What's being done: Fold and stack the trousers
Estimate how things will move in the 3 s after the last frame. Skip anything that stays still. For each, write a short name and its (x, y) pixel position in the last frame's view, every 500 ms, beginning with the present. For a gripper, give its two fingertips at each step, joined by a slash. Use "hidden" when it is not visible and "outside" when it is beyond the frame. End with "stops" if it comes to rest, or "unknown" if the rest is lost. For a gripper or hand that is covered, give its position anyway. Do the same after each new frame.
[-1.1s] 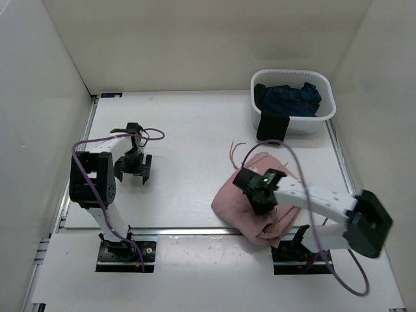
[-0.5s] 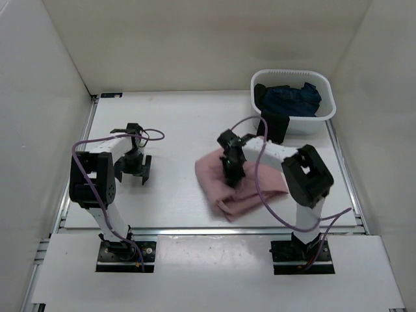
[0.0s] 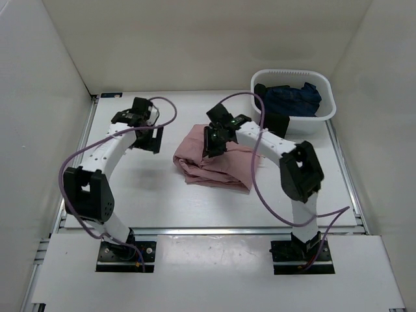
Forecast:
pink trousers: (218, 159) (218, 159) (217, 161) (215, 173) stops
robot's left gripper: (134, 149)/(155, 152) (168, 138)/(187, 143) (179, 168)/(179, 168) (174, 191)/(174, 191) (162, 184)/(176, 190) (111, 153)/(135, 154) (72, 181)/(96, 173)
robot's right gripper: (204, 155)/(209, 156) (240, 171)/(256, 178) (246, 184)/(246, 184) (248, 191)/(248, 191) (247, 181)/(257, 191) (284, 152)/(302, 165) (291, 151)/(311, 165)

